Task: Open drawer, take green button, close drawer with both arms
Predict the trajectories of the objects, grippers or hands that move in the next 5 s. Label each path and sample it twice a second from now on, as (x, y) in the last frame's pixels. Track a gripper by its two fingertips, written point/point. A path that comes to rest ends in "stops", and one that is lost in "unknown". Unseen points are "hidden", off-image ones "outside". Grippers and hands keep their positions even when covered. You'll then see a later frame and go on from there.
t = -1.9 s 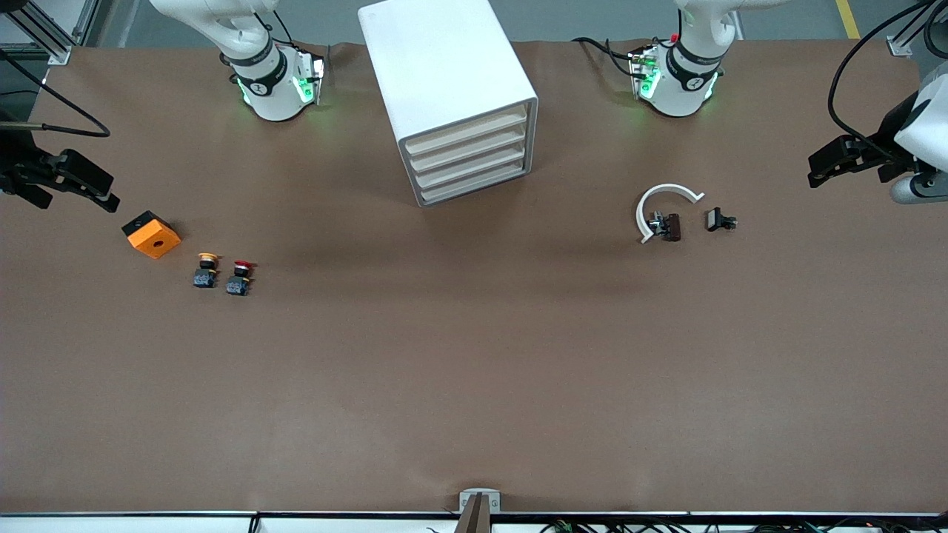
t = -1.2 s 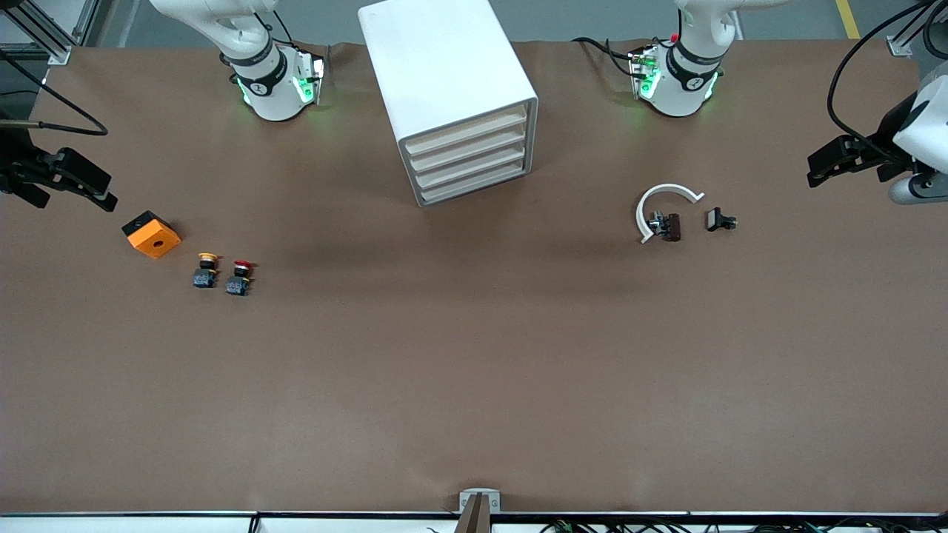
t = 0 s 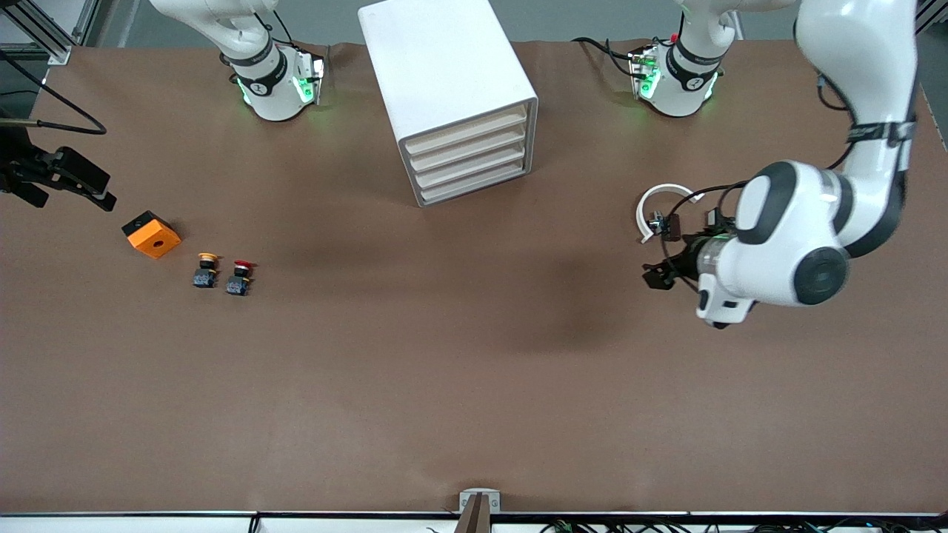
white drawer: (464, 150) (464, 150) (464, 150) (464, 150) (464, 150) (464, 150) (464, 150) (464, 150) (464, 150) (471, 164) (479, 181)
robot's left gripper: (647, 267)/(682, 239) (581, 267)/(597, 229) (535, 244)/(540, 207) (518, 230)/(518, 196) (510, 214)/(508, 185) (493, 202)/(490, 176) (477, 183)/(475, 158) (467, 174)/(466, 156) (465, 167)/(465, 162) (478, 191)/(477, 187) (486, 209)/(486, 205)
robot's right gripper: (47, 202)/(110, 205) (47, 202)/(110, 205) (47, 202)/(110, 205) (47, 202)/(110, 205) (50, 202)/(113, 205) (69, 205)/(131, 207) (95, 211)/(156, 211) (106, 213)/(166, 212) (111, 215)/(171, 214) (151, 206)/(210, 211) (261, 166)/(312, 186)

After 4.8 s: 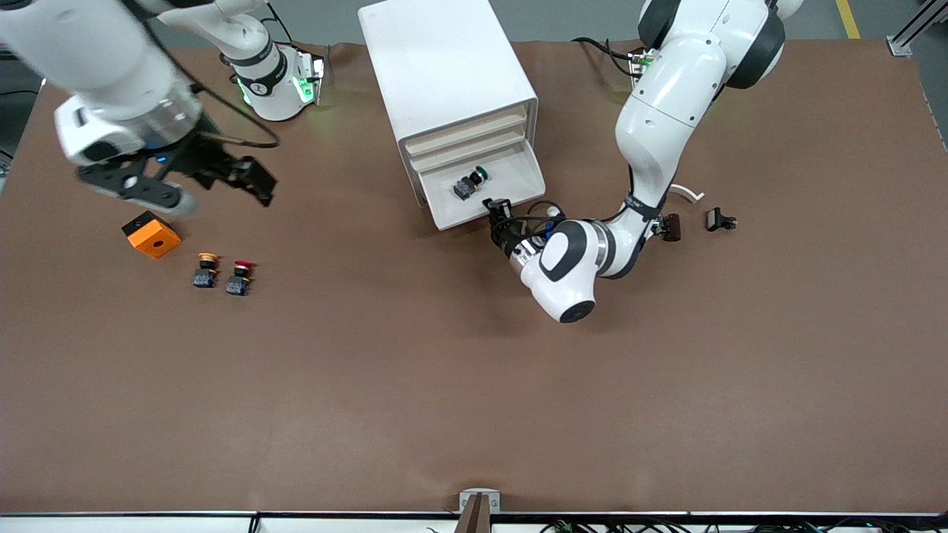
green push button: (470, 184) (474, 195) (474, 195) (474, 195) hidden hidden hidden hidden hidden hidden (384, 203)
robot's left gripper: (484, 204)/(484, 200) (490, 223)/(489, 214) (502, 259)/(500, 227) (536, 292)/(535, 255) (573, 308)/(574, 269) (590, 311)/(597, 271) (599, 316)/(607, 275) (612, 322)/(621, 278) (618, 322)/(635, 279) (635, 318)/(669, 287) (623, 312)/(658, 284)
robot's right gripper: (214, 184)/(268, 200) (342, 155)/(388, 179) (412, 183)/(452, 207) (431, 199)/(468, 222) (441, 195)/(477, 216) (446, 200)/(481, 218) (447, 197)/(483, 212) (451, 193)/(488, 207) (464, 196)/(480, 202) (463, 190)/(479, 197) (383, 207)/(403, 213)

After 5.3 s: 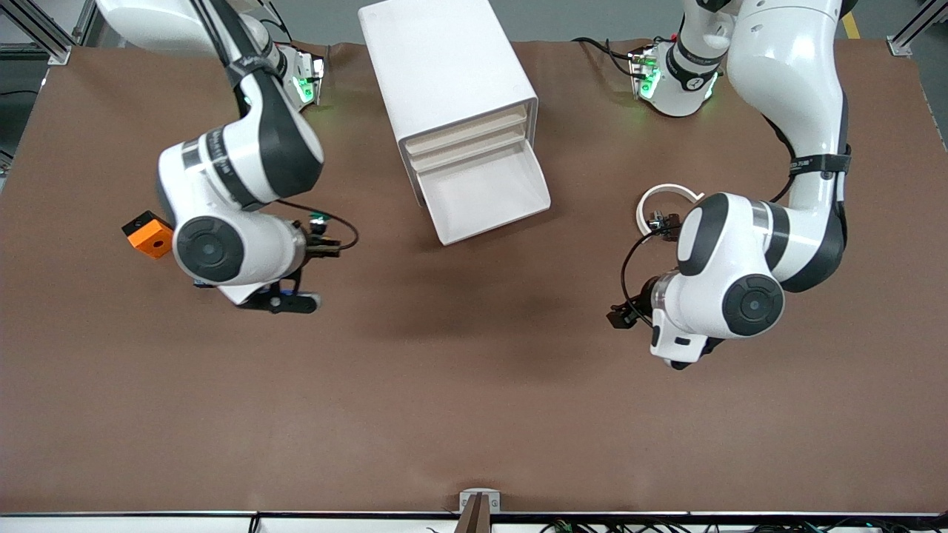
white drawer: (483, 190) (483, 190) (483, 190) (483, 190) (483, 190) (483, 190) (480, 186) (471, 167) (465, 153) stops
green push button: (317, 228) (276, 263) (267, 275) (271, 281) (264, 276) (265, 277) (271, 281) stops
robot's left gripper: (616, 309)/(653, 283) (584, 307)/(625, 287) (573, 313)/(616, 302) (560, 307)/(603, 299) (548, 292)/(590, 287) (523, 274)/(563, 272) (498, 237)/(535, 237) (476, 212)/(513, 210) (454, 188)/(490, 186) (450, 190)/(486, 187) (497, 269)/(534, 260)
robot's right gripper: (307, 243)/(328, 244) (263, 277)/(283, 276) (255, 287)/(274, 285) (259, 291)/(276, 290) (252, 285)/(269, 284) (253, 286)/(270, 285) (252, 288)/(277, 287) (220, 279)/(263, 277) (165, 224)/(216, 222) (103, 198)/(163, 197) (53, 189)/(116, 192)

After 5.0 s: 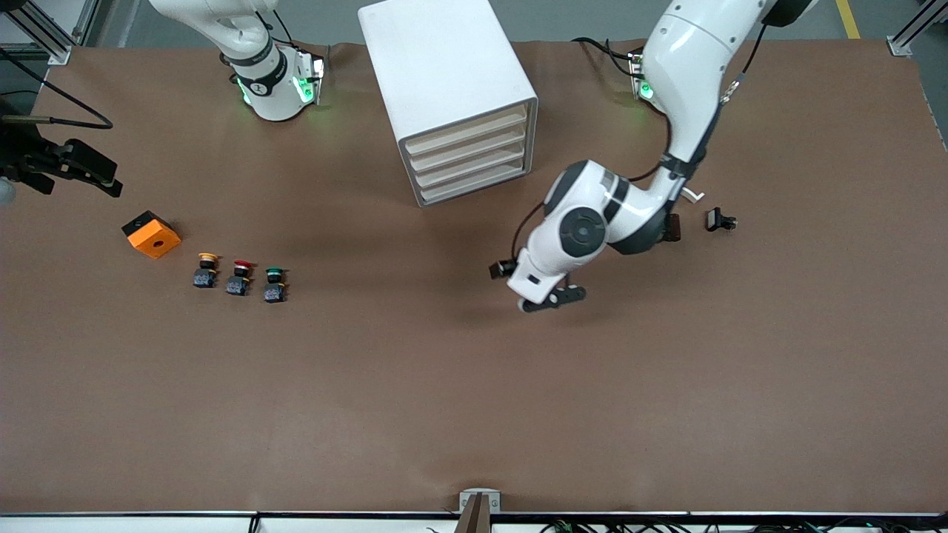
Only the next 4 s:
robot's left gripper: (501, 275)/(539, 265) (625, 314)/(668, 296) (729, 288)/(782, 274) (779, 230)/(841, 222) (796, 172)/(860, 169) (790, 170)/(852, 168) (790, 187)/(852, 185) (806, 180)/(868, 176) (814, 172)/(876, 168)

